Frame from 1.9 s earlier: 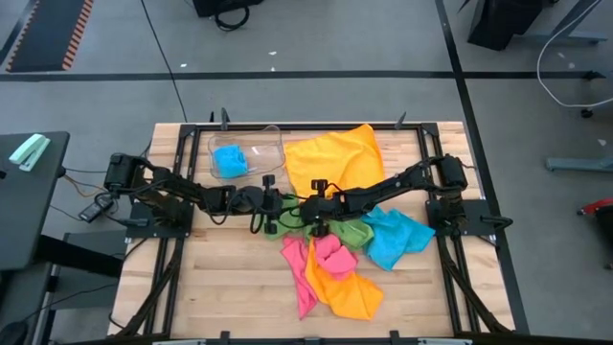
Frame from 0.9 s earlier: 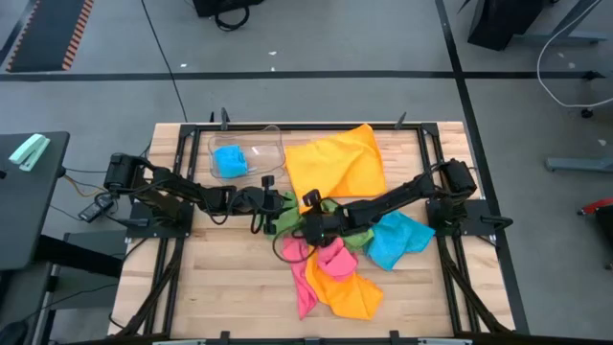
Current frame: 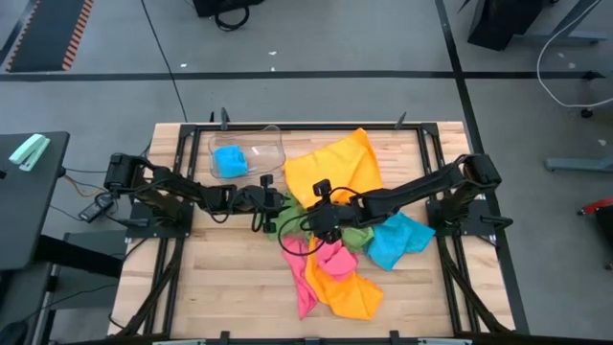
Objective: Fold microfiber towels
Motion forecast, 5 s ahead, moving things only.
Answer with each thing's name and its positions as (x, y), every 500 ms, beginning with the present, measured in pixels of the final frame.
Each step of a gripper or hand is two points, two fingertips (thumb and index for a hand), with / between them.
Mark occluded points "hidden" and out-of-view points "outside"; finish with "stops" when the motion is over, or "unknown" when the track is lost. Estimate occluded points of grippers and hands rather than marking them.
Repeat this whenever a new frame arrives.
orange microfiber towel: (336, 172) (336, 172) (337, 176) (337, 179) (337, 182) (337, 182) (334, 183) (321, 184) (308, 186) (313, 183) (322, 180)
robot's left gripper: (291, 199)/(291, 206) (293, 196)/(294, 208) (294, 188)/(295, 198) (294, 194)/(294, 202) (294, 195)/(294, 203) (291, 191)/(291, 197) (287, 187)/(287, 188) (279, 174)/(279, 174) (260, 184)/(260, 184) (266, 182)/(266, 183) (291, 161)/(291, 163)
robot's right gripper: (308, 208)/(308, 208) (309, 207)/(309, 207) (311, 210)/(311, 210) (322, 210)/(322, 210) (333, 216)/(333, 216) (334, 217)/(334, 217) (334, 215)/(334, 215) (326, 215)/(326, 215) (318, 223)/(318, 223) (324, 219)/(324, 219) (346, 203)/(346, 203)

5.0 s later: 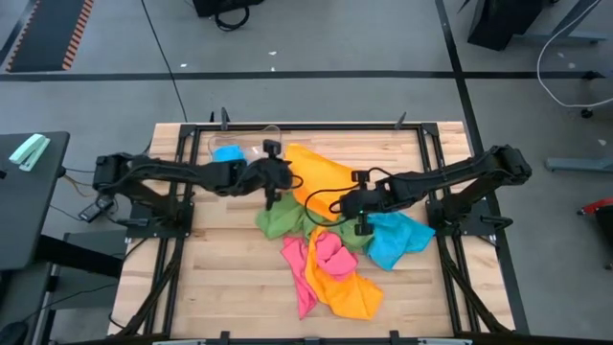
robot's left gripper: (291, 161)/(291, 163) (302, 151)/(302, 152) (306, 143)/(306, 145) (303, 140)/(303, 142) (302, 141)/(302, 144) (302, 136)/(303, 147) (295, 160)/(294, 169) (290, 178)/(285, 187) (288, 182)/(281, 188) (284, 175)/(279, 178) (283, 177)/(283, 177)
robot's right gripper: (346, 203)/(346, 203) (357, 182)/(357, 182) (361, 175)/(361, 175) (359, 170)/(359, 170) (359, 167)/(359, 167) (363, 165)/(364, 158) (362, 163)/(364, 153) (354, 166)/(356, 156) (346, 180)/(348, 169) (343, 188)/(344, 177) (339, 190)/(340, 179)

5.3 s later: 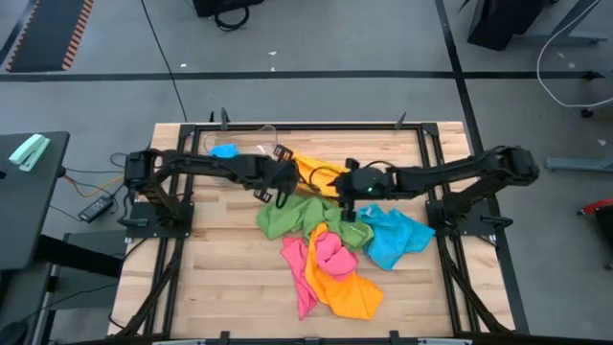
orange microfiber towel: (318, 177) (317, 181) (317, 184) (317, 184) (317, 184) (318, 183) (318, 182) (320, 184) (323, 179) (327, 161) (330, 148)
robot's left gripper: (282, 171)/(282, 171) (286, 169)/(286, 169) (285, 166)/(285, 167) (284, 166)/(284, 167) (283, 167)/(283, 167) (281, 167)/(281, 168) (280, 168)/(280, 169) (280, 175)/(280, 175) (293, 168)/(293, 169) (297, 145)/(297, 146) (301, 134)/(301, 135)
robot's right gripper: (326, 196)/(327, 185) (312, 190)/(314, 179) (305, 188)/(308, 172) (305, 188)/(308, 173) (318, 192)/(319, 183) (329, 195)/(330, 189) (334, 199)/(335, 194) (339, 193)/(339, 193) (357, 179)/(357, 178) (363, 156)/(363, 156) (371, 142)/(371, 141)

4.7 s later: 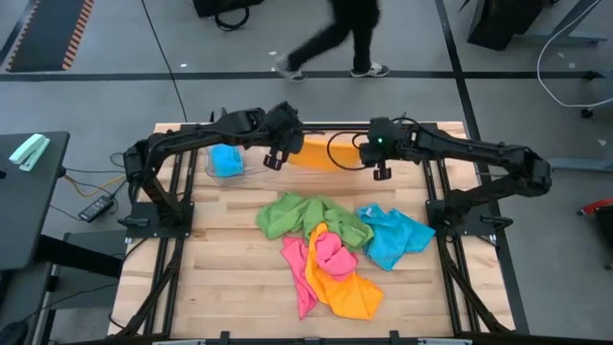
orange microfiber towel: (328, 153) (331, 144) (337, 132) (337, 146) (336, 160) (336, 169) stops
robot's left gripper: (295, 140)/(295, 140) (302, 131)/(302, 132) (307, 117)/(307, 118) (307, 141)/(306, 141) (303, 165)/(302, 167) (307, 183)/(305, 187) (303, 171)/(300, 180) (302, 170)/(296, 176) (301, 171)/(293, 175) (303, 167)/(294, 171) (301, 173)/(296, 178)
robot's right gripper: (365, 148)/(365, 148) (374, 138)/(374, 137) (378, 124)/(378, 123) (369, 146)/(369, 145) (366, 160)/(366, 160) (370, 188)/(367, 178) (373, 187)/(372, 175) (358, 185)/(359, 172) (353, 190)/(353, 176) stops

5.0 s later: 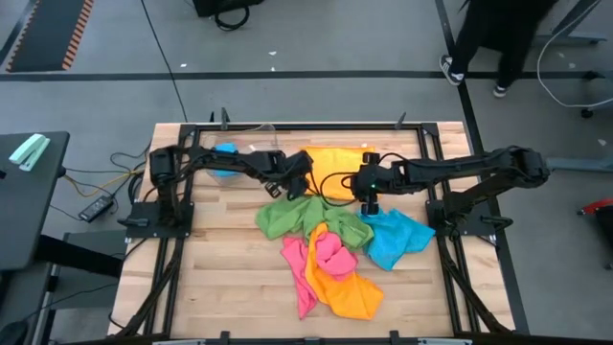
orange microfiber towel: (336, 172) (336, 172) (336, 172) (336, 172) (335, 172) (341, 170) (352, 167) (350, 166) (343, 166) (338, 167) (338, 167)
robot's left gripper: (301, 173)/(296, 178) (303, 177)/(301, 180) (303, 183)/(302, 186) (303, 183)/(302, 186) (301, 184)/(301, 186) stops
robot's right gripper: (353, 189)/(354, 176) (364, 175)/(371, 166) (371, 180)/(381, 174) (367, 180)/(376, 175) (368, 181)/(373, 178) (376, 174)/(376, 174) (387, 154)/(388, 153) (378, 157)/(378, 156) (357, 166)/(357, 165) (347, 169)/(348, 168) (341, 171)/(342, 170)

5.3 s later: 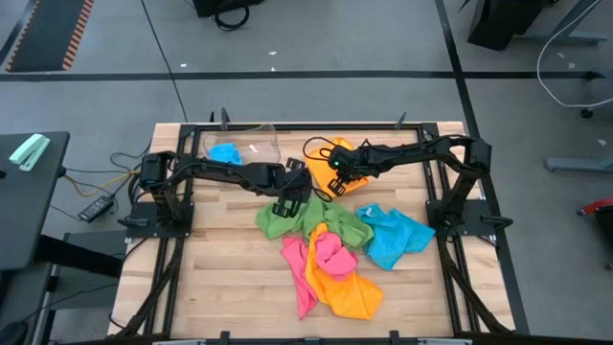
hand on the right: outside outside outside outside outside outside (395, 343)/(397, 336) (383, 343)/(385, 334) (368, 342)/(370, 331) (360, 338)/(361, 325) (358, 335)/(357, 320)
robot's right gripper: (340, 174)/(341, 173) (338, 176)/(342, 170) (341, 163)/(346, 154) (337, 173)/(342, 164) (352, 160)/(354, 150) (361, 154)/(359, 144) (351, 151)/(350, 147) (341, 147)/(341, 147) (330, 152)/(330, 152) (324, 155)/(323, 153) (319, 153)/(317, 146)

